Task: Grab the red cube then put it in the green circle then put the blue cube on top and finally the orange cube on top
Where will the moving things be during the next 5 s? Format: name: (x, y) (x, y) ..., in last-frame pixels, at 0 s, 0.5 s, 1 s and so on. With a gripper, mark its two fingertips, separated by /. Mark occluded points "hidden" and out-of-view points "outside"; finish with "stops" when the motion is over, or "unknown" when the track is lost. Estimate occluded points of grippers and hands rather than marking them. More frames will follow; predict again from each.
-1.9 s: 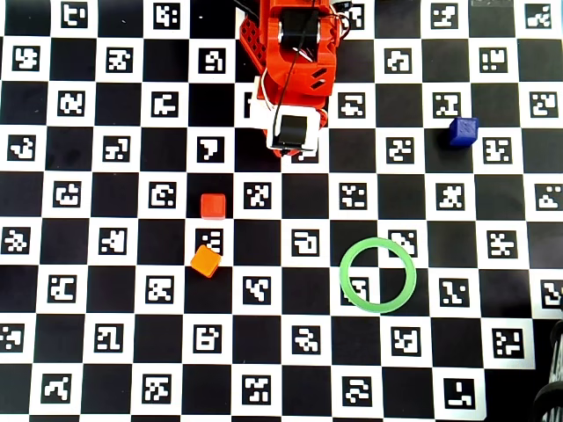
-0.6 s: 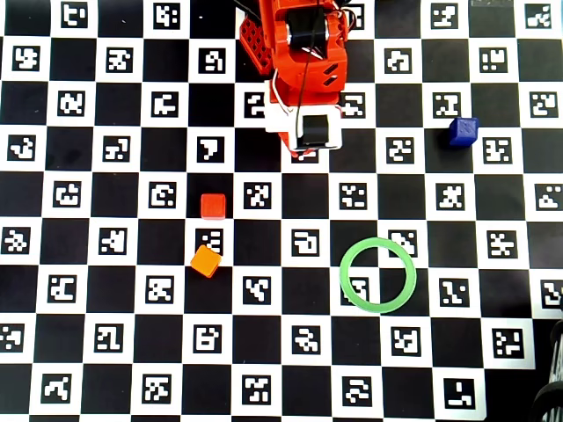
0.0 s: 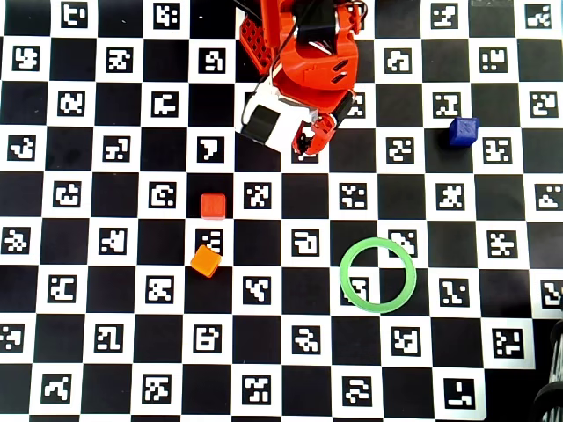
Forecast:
red robot gripper: (297, 149)/(305, 154) (294, 147)/(300, 160) (229, 178)/(225, 216) (214, 186)/(210, 235) (213, 190)/(209, 241) (213, 192)/(210, 229) (223, 194)/(221, 220) (272, 197)/(270, 223) (322, 199)/(319, 227) (367, 219)/(364, 246) (399, 246)/(397, 273)

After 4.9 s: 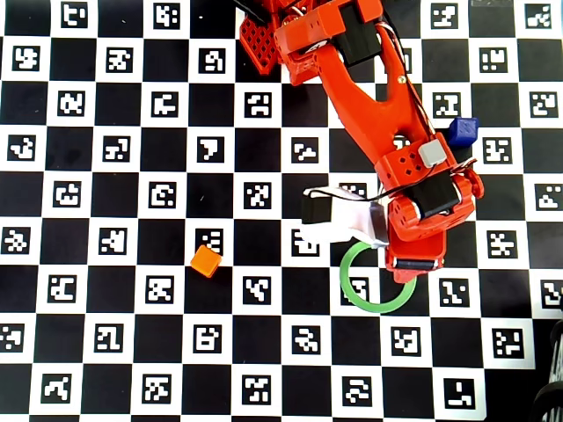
red robot gripper: (400, 244)/(398, 270) (393, 256)/(391, 282) (385, 262)/(383, 288) (383, 264)/(381, 289) (383, 264)/(381, 291) (380, 262)/(378, 297) (376, 259)/(372, 305) (361, 205)/(351, 251) (402, 143)/(388, 194) (462, 111)/(457, 169) (476, 110)/(476, 170)

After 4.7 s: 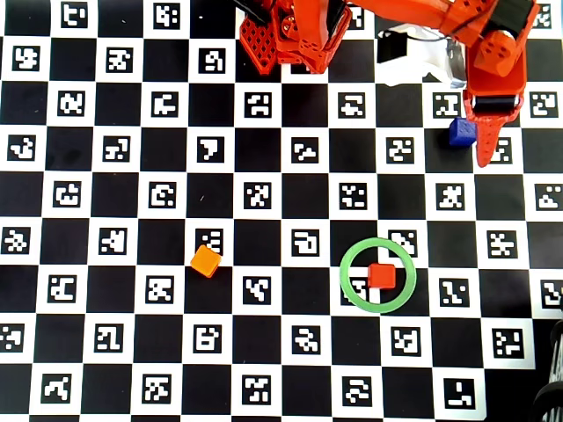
blue cube: (463, 132) (463, 132) (463, 132) (463, 132) (463, 132) (463, 132) (463, 133) (453, 144) (428, 172) (412, 208) (393, 262)
red robot gripper: (481, 105)/(482, 166) (473, 113)/(472, 172) (467, 116)/(460, 177) (467, 117)/(460, 177) (467, 118)/(461, 178) (468, 119)/(464, 173) (468, 120)/(467, 162) (459, 131)/(460, 159) (435, 158)/(438, 187) (421, 194)/(426, 223) (403, 249)/(402, 278)

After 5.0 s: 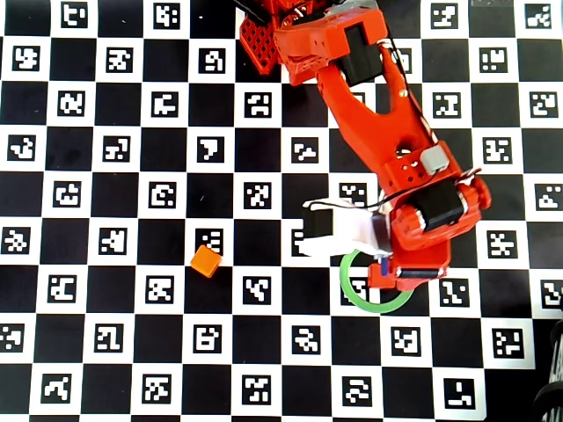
blue cube: (393, 262) (388, 271) stops
red robot gripper: (403, 249)/(402, 278) (395, 259)/(392, 287) (391, 262)/(388, 290) (395, 261)/(392, 289) (395, 260)/(393, 291) (393, 260)/(389, 300) (392, 258)/(381, 320) (380, 244)/(375, 314) (292, 221)/(290, 291) (223, 218)/(221, 285) (213, 239)/(211, 302)

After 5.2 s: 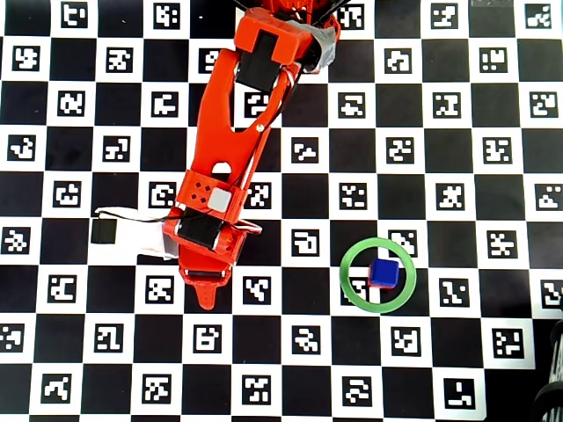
red robot gripper: (208, 247)/(207, 309) (205, 246)/(194, 311) (206, 247)/(184, 309) (210, 248)/(176, 304) (213, 249)/(184, 298) (210, 248)/(193, 277) (211, 236)/(198, 262) (362, 247)/(357, 277) (398, 244)/(395, 273) (398, 252)/(395, 282) (397, 257)/(395, 287)

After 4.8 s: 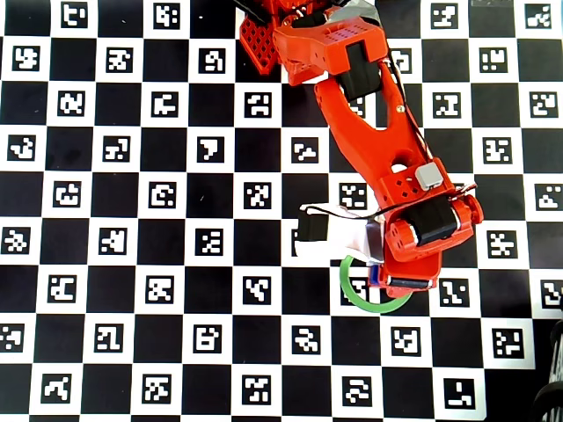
red robot gripper: (398, 257)/(395, 287) (397, 258)/(394, 288) (394, 258)/(392, 288) (393, 258)/(391, 288) (393, 258)/(391, 289) (393, 257)/(388, 300) (392, 246)/(387, 310) (359, 215)/(357, 264) (304, 195)/(310, 210) (283, 178)/(292, 181) (280, 162)/(289, 162)

